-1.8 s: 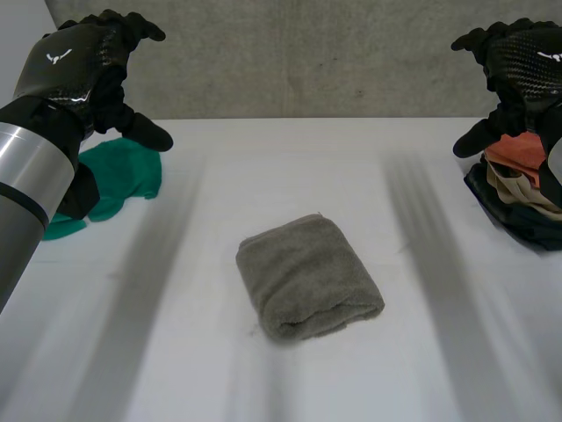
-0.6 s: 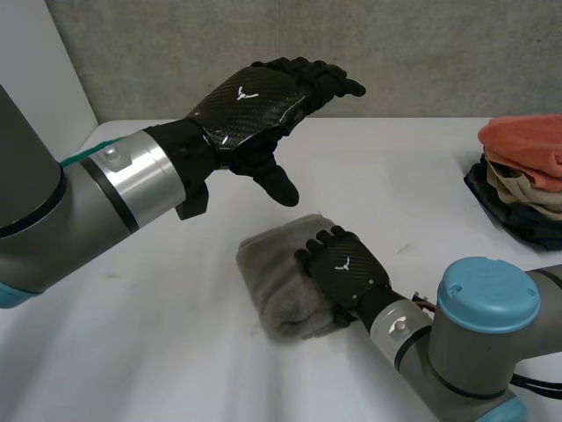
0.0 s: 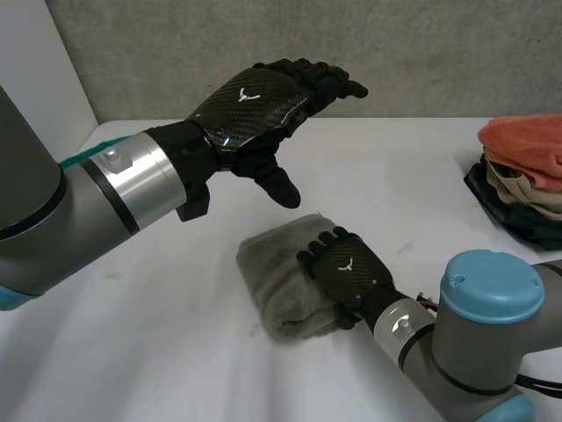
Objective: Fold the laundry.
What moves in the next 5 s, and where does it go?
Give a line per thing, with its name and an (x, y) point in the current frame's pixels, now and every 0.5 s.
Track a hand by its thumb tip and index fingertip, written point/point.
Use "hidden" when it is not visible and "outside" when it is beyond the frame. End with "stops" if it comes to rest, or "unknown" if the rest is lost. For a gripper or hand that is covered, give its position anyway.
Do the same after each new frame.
grey folded towel: (307, 277) (306, 272) (424, 147) (520, 66) (527, 139) (518, 138) stops
green towel: (104, 185) (104, 185) (104, 185) (104, 185) hidden (104, 185) (117, 179) (131, 173) (158, 184) (220, 246) (220, 246)
left robot hand: (296, 205)/(365, 93) (297, 207)/(365, 96) (294, 190)/(362, 74) (292, 179)/(360, 60) (293, 183)/(361, 63) (298, 149)/(371, 4) (258, 133)/(307, 27) (219, 116)/(243, 51) (198, 122)/(206, 84) (220, 222)/(246, 160) (140, 290)/(165, 251)
right robot hand: (344, 325)/(300, 257) (341, 317)/(302, 259) outside outside outside outside outside outside (430, 260)/(392, 186) (404, 261)/(381, 187) (349, 284)/(312, 238)

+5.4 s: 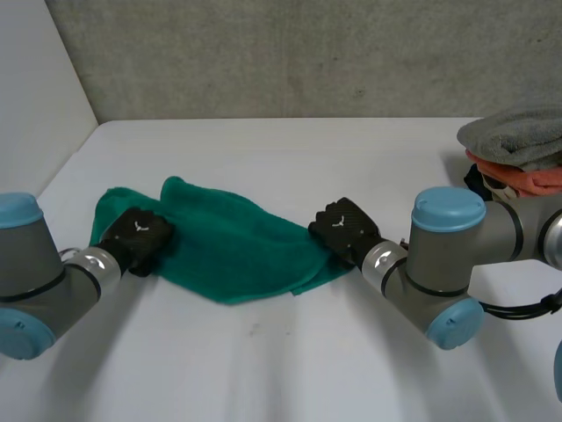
green towel: (220, 244) (267, 206) (299, 176) (265, 179) (256, 214) (259, 213) (266, 213) (286, 214) (287, 202) (282, 214) (276, 226)
left robot hand: (155, 264)/(170, 243) (170, 170)/(179, 149) (178, 109)/(181, 88) (155, 179)/(158, 160) (167, 216)/(177, 190) (183, 242)/(197, 217) (194, 250)/(208, 227) (177, 196)/(185, 174) (155, 180)/(161, 159) (156, 195)/(162, 174) (157, 210)/(163, 189)
right robot hand: (335, 258)/(312, 232) (383, 166)/(363, 136) (416, 108)/(397, 77) (386, 190)/(357, 160) (369, 227)/(345, 193) (371, 239)/(347, 194) (381, 256)/(358, 203) (417, 276)/(404, 231) (440, 248)/(425, 225) (434, 273)/(416, 240) (428, 297)/(407, 256)

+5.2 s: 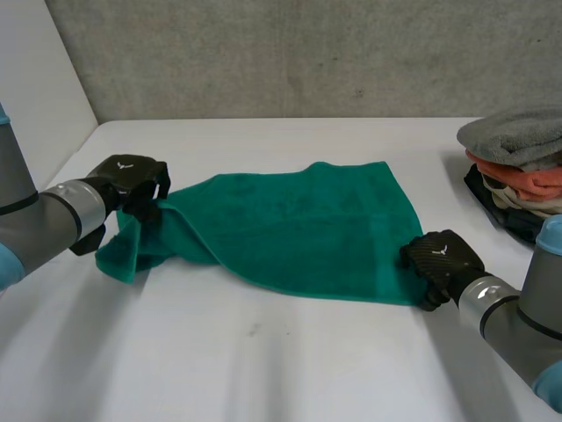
green towel: (274, 230) (272, 228) (277, 209) (279, 106) (286, 98) (273, 211) (274, 215) (286, 252) (290, 250) stops
left robot hand: (157, 216)/(163, 195) (155, 217)/(162, 196) (124, 216)/(132, 195) (101, 105)/(113, 80) (112, 134)/(123, 110) (124, 258)/(140, 232) (105, 252)/(121, 221) (124, 235)/(148, 208) (152, 223)/(182, 176) (141, 227)/(175, 167) (128, 218)/(155, 164)
right robot hand: (426, 307)/(404, 262) (423, 280)/(403, 246) (511, 169)/(486, 139) (506, 71)/(488, 52) (468, 109)/(453, 82) (435, 237)/(416, 209) (443, 250)/(420, 221) (468, 256)/(441, 224) (461, 249)/(433, 191) (465, 275)/(430, 207) (460, 287)/(426, 218)

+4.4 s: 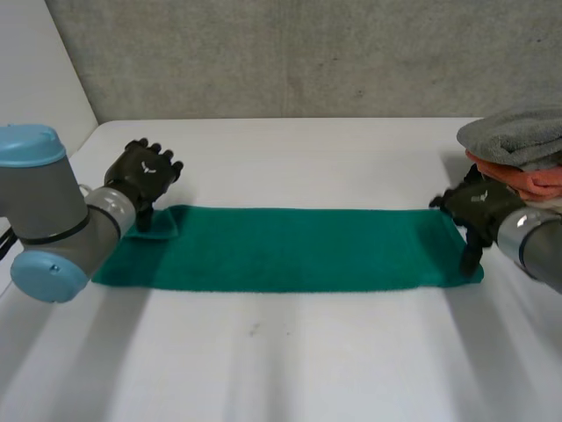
green towel: (290, 250) (290, 250) (290, 250) (290, 249) (289, 256) (288, 263) (291, 267) (286, 271) (281, 273) stops
left robot hand: (144, 229)/(179, 168) (130, 220)/(159, 164) (122, 212)/(146, 159) (133, 207)/(158, 143) (148, 209)/(175, 139) (162, 211)/(192, 135) (169, 211)/(201, 132) (198, 210)/(226, 124) (229, 215)/(257, 127) (250, 223)/(281, 138) (269, 232)/(309, 149)
right robot hand: (465, 273)/(431, 205) (461, 284)/(427, 216) (461, 292)/(429, 227) (476, 281)/(450, 244) (419, 279)/(384, 229) (361, 277)/(318, 214) (351, 252)/(315, 199) (329, 254)/(291, 187) (314, 269)/(272, 188) (324, 273)/(282, 196) (325, 279)/(286, 210)

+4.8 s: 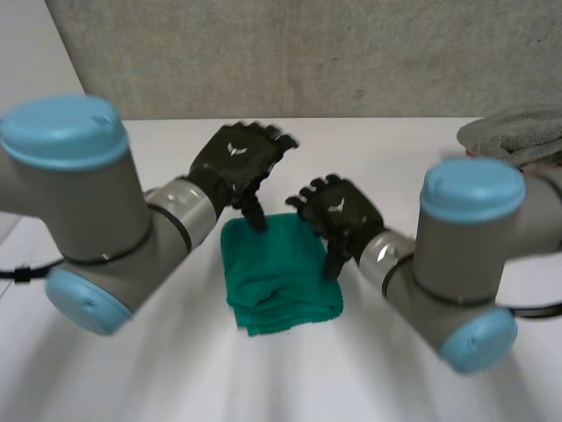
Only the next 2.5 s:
grey folded towel: (518, 138) (518, 138) (518, 138) hidden (512, 145) (506, 156)
green towel: (281, 273) (275, 265) (269, 256) (357, 91) (536, 118) (530, 128)
left robot hand: (263, 229)/(296, 145) (279, 237)/(328, 155) (296, 246)/(359, 164) (255, 177)/(310, 79) (263, 202)/(320, 109) (288, 210)/(355, 111)
right robot hand: (330, 276)/(289, 201) (317, 283)/(282, 224) (303, 289)/(275, 247) (386, 91)/(363, 41) outside outside

